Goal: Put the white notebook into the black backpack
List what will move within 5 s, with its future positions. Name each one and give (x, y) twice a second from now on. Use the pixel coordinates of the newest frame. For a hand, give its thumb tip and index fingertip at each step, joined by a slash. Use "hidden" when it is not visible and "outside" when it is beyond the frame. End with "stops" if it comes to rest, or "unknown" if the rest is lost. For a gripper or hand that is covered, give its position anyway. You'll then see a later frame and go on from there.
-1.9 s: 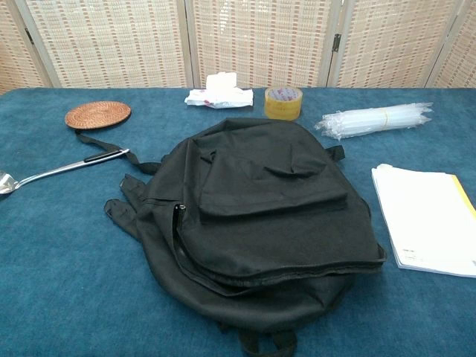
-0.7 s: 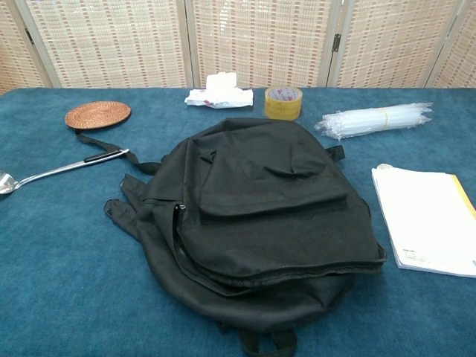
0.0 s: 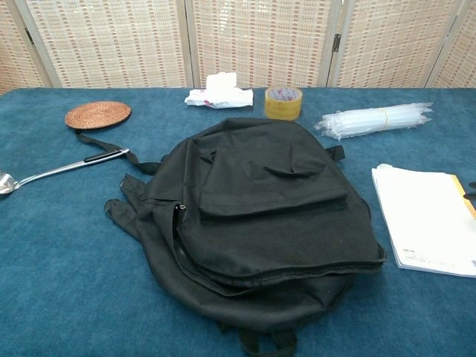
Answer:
white notebook: (433, 219) (431, 217) (430, 216) (416, 207) (378, 190) (354, 178) (347, 173) (343, 168) (345, 166) (373, 156) (444, 112)
right robot hand: (475, 249)/(463, 196) (475, 249)/(455, 198) (475, 249)/(449, 200) (475, 242)/(433, 184) (430, 225)/(391, 161) (390, 211)/(353, 158) (386, 193)/(354, 158) (382, 186)/(366, 173) (386, 181)/(376, 177) (413, 156)/(405, 153) outside

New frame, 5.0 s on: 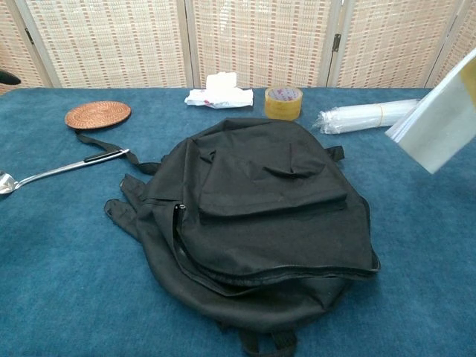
white notebook: (444, 112) (452, 57) (451, 51) (452, 60) (452, 63) (453, 65) (455, 68) (457, 71) (448, 56) (420, 33) (341, 52)
black backpack: (257, 223) (257, 223) (257, 223) (257, 223) (257, 223) (257, 223) (257, 223) (257, 223) (255, 221) (257, 210) (257, 209)
left robot hand: (0, 164)/(20, 81) (64, 223)/(132, 141) (159, 267)/(235, 196) (202, 280)/(265, 220) (233, 283)/(282, 228) (249, 271)/(282, 229) (250, 250)/(264, 234) (254, 243)/(255, 233) (242, 191)/(239, 174) (226, 135)/(222, 121) (229, 119)/(224, 105)

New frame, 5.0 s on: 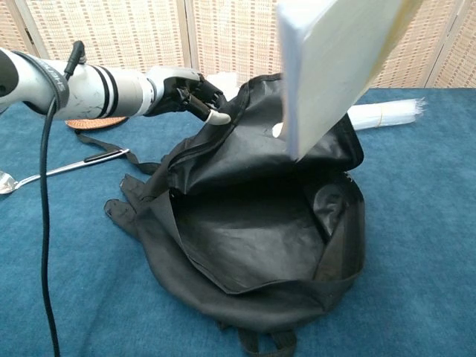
white notebook: (341, 52) (269, 112) (223, 163) (256, 228) (273, 230) (271, 204) (261, 190) (264, 187) (269, 202) (269, 203) hidden
black backpack: (257, 209) (256, 208) (255, 207) (255, 204) (255, 202) (255, 200) (255, 199) (256, 197) (256, 197) (255, 213) (256, 218)
left robot hand: (229, 119)/(224, 105) (226, 117)/(222, 103) (221, 115)/(217, 102) (215, 114)/(211, 100) (215, 111)/(212, 97) (214, 109)/(211, 95) (217, 107)/(214, 93) (218, 108)/(215, 93) (219, 109)/(215, 94) (219, 116)/(224, 101) (155, 101)/(166, 85)
right robot hand: outside (314, 57)/(303, 30) (273, 109)/(262, 84) (309, 187)/(298, 165) (330, 206)/(319, 192) (320, 197)/(310, 187) (303, 189)/(294, 177) (308, 183)/(300, 176) (328, 195)/(286, 120) (417, 180)/(379, 81) outside

